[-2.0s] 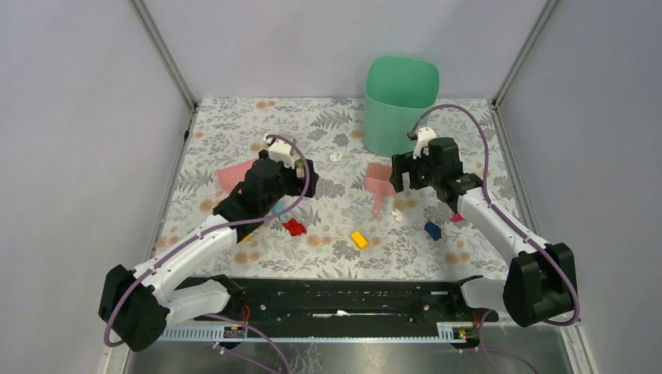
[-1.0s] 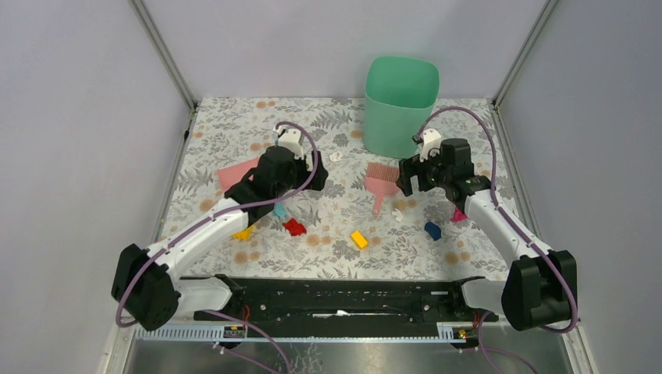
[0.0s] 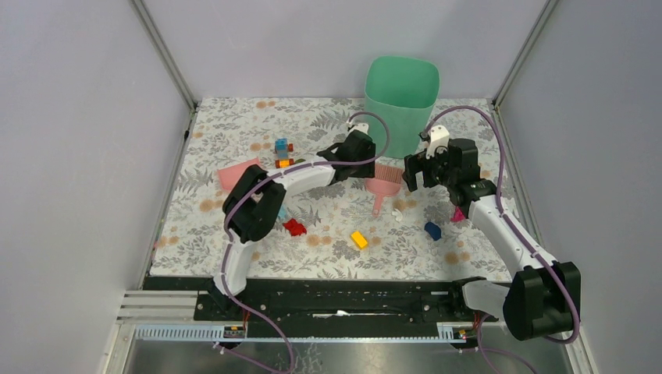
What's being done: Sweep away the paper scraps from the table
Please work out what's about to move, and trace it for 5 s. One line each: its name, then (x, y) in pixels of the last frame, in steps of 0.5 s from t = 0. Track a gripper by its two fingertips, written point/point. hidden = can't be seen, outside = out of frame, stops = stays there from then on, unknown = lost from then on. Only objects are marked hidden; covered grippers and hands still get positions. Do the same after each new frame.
pink hand brush: (383, 183) (383, 183) (383, 183) (383, 183) (383, 185) (374, 184) (368, 187) (374, 203) (374, 213) stops
robot's left gripper: (359, 170)/(373, 170) (363, 172)/(375, 173) (362, 174)/(372, 174) (353, 164)/(369, 166) (367, 170)/(371, 170) (363, 168)/(363, 168) (368, 166)/(368, 166) (381, 181)/(381, 181) (381, 195)/(381, 195) (377, 184)/(386, 197) (359, 197)/(367, 210)
robot's right gripper: (403, 175)/(428, 164) (404, 175)/(429, 164) (404, 175)/(429, 164) (404, 176)/(428, 165) (407, 175)/(431, 165) (404, 179)/(428, 168) (396, 189)/(416, 174) (389, 200)/(401, 179) (386, 212)/(389, 196) (386, 207)/(386, 207) (384, 207)/(384, 207)

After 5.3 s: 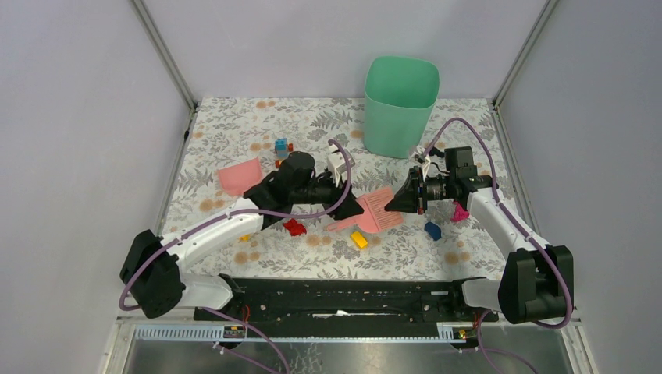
pink hand brush: (373, 212) (374, 214) (375, 238) (375, 243) (374, 238) (377, 226) (381, 219) (382, 219) (383, 220) (384, 220) (370, 213)
robot's left gripper: (358, 201)/(364, 210) (361, 214)/(361, 215) (362, 233)/(362, 233) (362, 236)/(362, 237) (361, 230)/(364, 238) (350, 204)/(359, 214) (352, 211)/(355, 214) (351, 213)/(355, 216) (351, 215)/(353, 216) (350, 218)/(352, 220) (349, 221)/(350, 221)
robot's right gripper: (384, 207)/(384, 207) (385, 214)/(384, 201) (376, 217)/(376, 196) (368, 229)/(366, 212) (365, 224)/(365, 224) (378, 201)/(378, 201) (380, 198)/(380, 198) (381, 199)/(381, 199) stops

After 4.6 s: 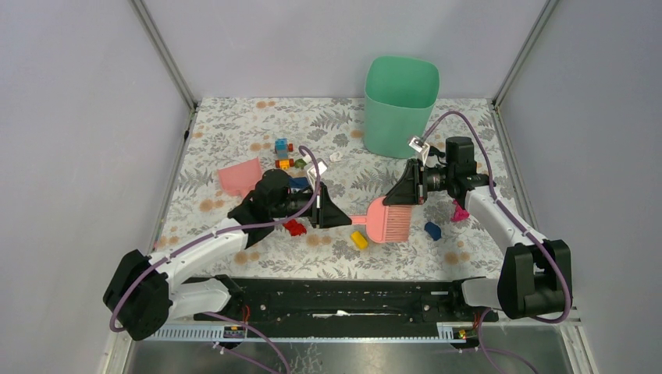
pink hand brush: (384, 220) (365, 210) (300, 182) (226, 183) (197, 185) (197, 185) (197, 185) (197, 186) (198, 186) (198, 185) (212, 184)
pink dustpan: (240, 179) (240, 179) (240, 179) (240, 179) (240, 179) (240, 179) (240, 180) (236, 179) (239, 179) (276, 186) (326, 198)
robot's left gripper: (351, 219)/(352, 220) (342, 216)/(343, 217) (285, 195)/(287, 195) (222, 204)/(224, 203) (201, 207)/(203, 206) (201, 207)/(202, 206) (201, 207)/(203, 206) (202, 207)/(204, 206) (202, 207)/(204, 206) (202, 207)/(204, 206) (214, 204)/(216, 203)
robot's right gripper: (383, 200)/(383, 200) (382, 201)/(384, 191) (355, 201)/(365, 186) (283, 188)/(296, 175) (250, 197)/(267, 187) (245, 203)/(261, 195) (250, 200)/(257, 196) (256, 199)/(258, 198) (261, 192)/(261, 192) (309, 198)/(309, 198) (383, 210)/(383, 210)

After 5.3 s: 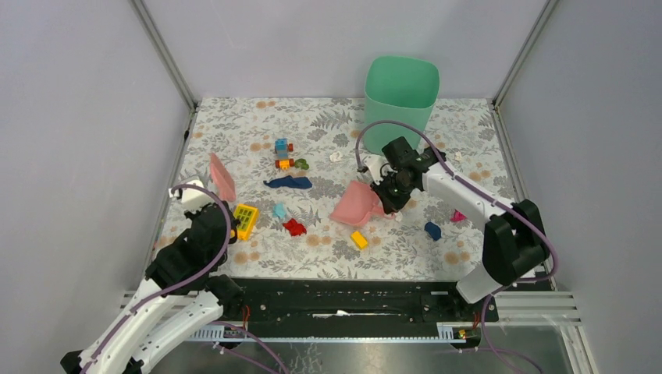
pink hand brush: (221, 183) (232, 183) (239, 182) (242, 182) (243, 182) hidden (271, 196) (271, 193) (287, 203) (307, 209) (312, 203)
pink dustpan: (358, 206) (355, 209) (354, 210) (354, 210) (351, 211) (351, 200) (351, 210) (346, 232) (341, 235) stops
red paper scrap: (295, 227) (295, 227) (295, 227) (295, 227) (295, 227) (295, 227) (295, 227) (295, 227) (299, 231) (306, 237) (315, 243)
light blue paper scrap: (279, 211) (279, 211) (279, 211) (279, 211) (279, 211) (279, 211) (279, 210) (278, 209) hidden hidden (326, 218)
robot's left gripper: (222, 203)/(224, 202) (230, 201)/(232, 200) (237, 201)/(239, 200) (239, 201)/(241, 200) (239, 201)/(241, 200) (256, 197)/(258, 197) (272, 194)/(274, 195) (270, 189)/(272, 190) (282, 201)/(284, 202) (307, 209)/(309, 210) (301, 190)/(303, 190)
robot's right gripper: (386, 211)/(386, 211) (381, 217)/(388, 206) (382, 232)/(392, 212) (382, 234)/(388, 222) (382, 232)/(385, 224) (383, 221)/(387, 215) (389, 223)/(392, 216) (381, 242)/(383, 234) (375, 246)/(377, 239) stops

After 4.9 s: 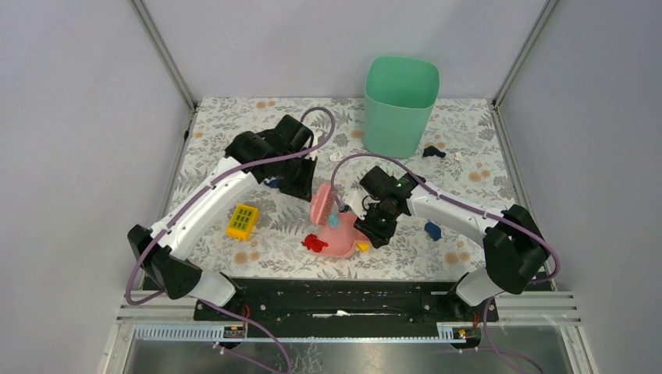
pink hand brush: (320, 200) (289, 211) (305, 229) (314, 224) (307, 213) (280, 206) (301, 220) (320, 214) (309, 203) (286, 196) (279, 197)
pink dustpan: (340, 235) (343, 235) (338, 233) (347, 232) (351, 226) (354, 230) (353, 230) (349, 229) (340, 225) (327, 219) (328, 216)
red paper scrap: (314, 243) (316, 242) hidden (324, 231) (321, 229) (317, 232) (322, 233) (344, 237) (340, 234) (327, 227) (328, 227)
light blue paper scrap: (333, 220) (302, 211) (311, 213) hidden (323, 219) (319, 220) (324, 220) hidden hidden (331, 209) (333, 208)
robot's left gripper: (308, 198)/(310, 199) (284, 205)/(286, 206) (293, 226)/(295, 226) (308, 220)/(310, 220) (298, 211)/(300, 211) (276, 204)/(279, 204) (294, 215)/(296, 216) (314, 214)/(316, 214) (288, 203)/(290, 203) (274, 201)/(276, 201) (268, 204)/(271, 204)
robot's right gripper: (375, 246)/(377, 240) (379, 247)/(382, 240) (378, 251)/(381, 244) (390, 247)/(393, 240) (394, 239)/(396, 232) (396, 237)/(398, 229) (393, 233)/(395, 226) (392, 236)/(393, 229) (378, 231)/(380, 224) (364, 235)/(369, 215) (364, 227)/(373, 202)

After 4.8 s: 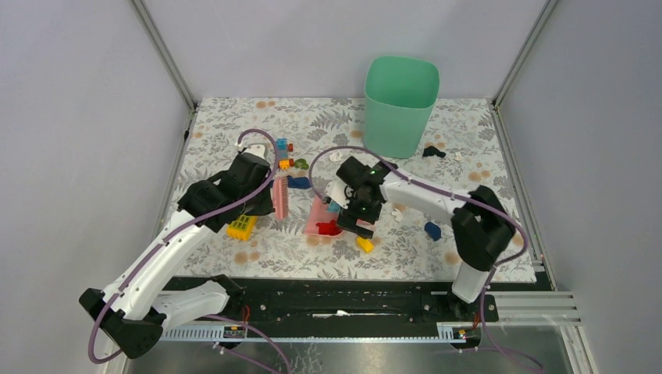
pink hand brush: (278, 197) (279, 197) (279, 200) (279, 201) (279, 202) (271, 195) (266, 181) (287, 196) (319, 197) (304, 173) (308, 157)
pink dustpan: (328, 216) (329, 215) (329, 215) (328, 216) (325, 219) (326, 212) (340, 200) stops
red paper scrap: (328, 227) (328, 227) (328, 227) (327, 228) (325, 230) (325, 223) (336, 210) stops
light blue paper scrap: (333, 208) (334, 208) (334, 208) (333, 208) (330, 210) (331, 203) (346, 192) stops
long dark blue paper scrap: (289, 183) (289, 183) (289, 183) (289, 183) (289, 183) (289, 183) (289, 183) (299, 186) (330, 194) stops
robot's left gripper: (268, 204)/(271, 204) (269, 204)/(272, 204) (270, 206)/(272, 206) (270, 206)/(272, 206) (269, 208)/(272, 208) (265, 197)/(267, 197) (266, 180)/(268, 180) (288, 194)/(290, 195) (309, 197)/(311, 197) (295, 176)/(297, 177) (308, 153)/(311, 154)
robot's right gripper: (364, 237)/(372, 211) (371, 217)/(377, 198) (372, 231)/(374, 210) (367, 231)/(367, 221) (362, 229)/(363, 218) (362, 223)/(363, 216) (373, 213)/(376, 206) (373, 215)/(376, 209) (375, 215)/(378, 209) stops

